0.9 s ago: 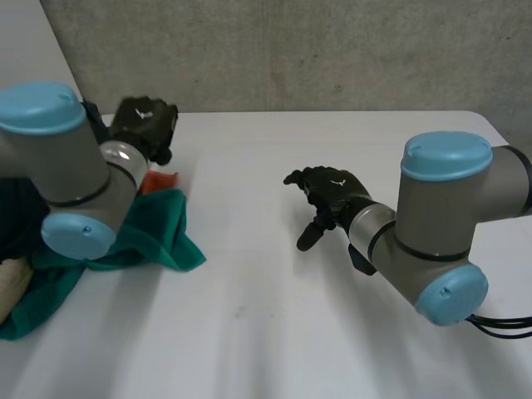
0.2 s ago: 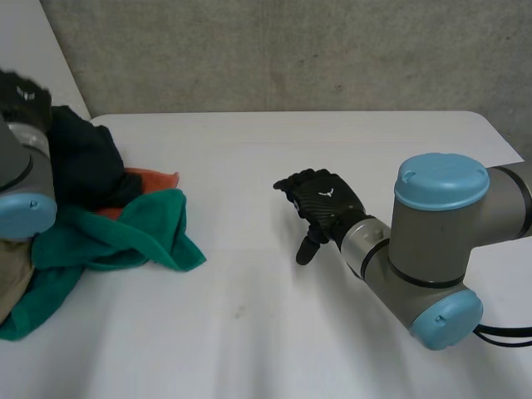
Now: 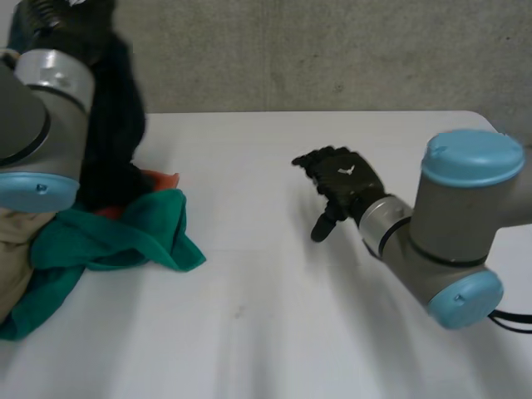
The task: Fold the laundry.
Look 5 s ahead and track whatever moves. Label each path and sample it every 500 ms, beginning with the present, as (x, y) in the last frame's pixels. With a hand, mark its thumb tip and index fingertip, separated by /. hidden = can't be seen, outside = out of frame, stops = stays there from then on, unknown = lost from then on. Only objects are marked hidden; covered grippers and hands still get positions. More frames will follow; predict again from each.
dark navy shorts: (90, 121) (239, 233) (239, 233) (269, 232) (300, 231) (318, 230) (316, 228) (334, 263) (352, 289) (354, 290) (318, 138)
green cloth: (96, 254) (96, 254) (96, 254) (90, 255) (83, 256) (80, 257) (80, 257) (83, 259) stops
beige garment: (21, 218) (21, 218) (21, 218) (21, 209) (21, 201) (22, 196) stops
left black-gloved robot hand: (98, 48)/(106, 17) (304, 226)/(343, 165) (133, 238)/(155, 168) (138, 240)/(159, 169) (143, 242)/(163, 169) (191, 278)/(213, 208) (214, 253)/(225, 211) (218, 290)/(235, 252) (194, 257)/(216, 196) (202, 250)/(219, 205) (180, 63)/(187, 43)
right black-gloved robot hand: (317, 238)/(293, 162) (383, 191)/(371, 117) (299, 288)/(249, 216) (339, 261)/(292, 188) (379, 235)/(336, 159) (417, 239)/(365, 166) (401, 247)/(370, 203) (467, 316)/(399, 261) (441, 260)/(374, 193) (366, 219)/(342, 185) (395, 64)/(383, 38)

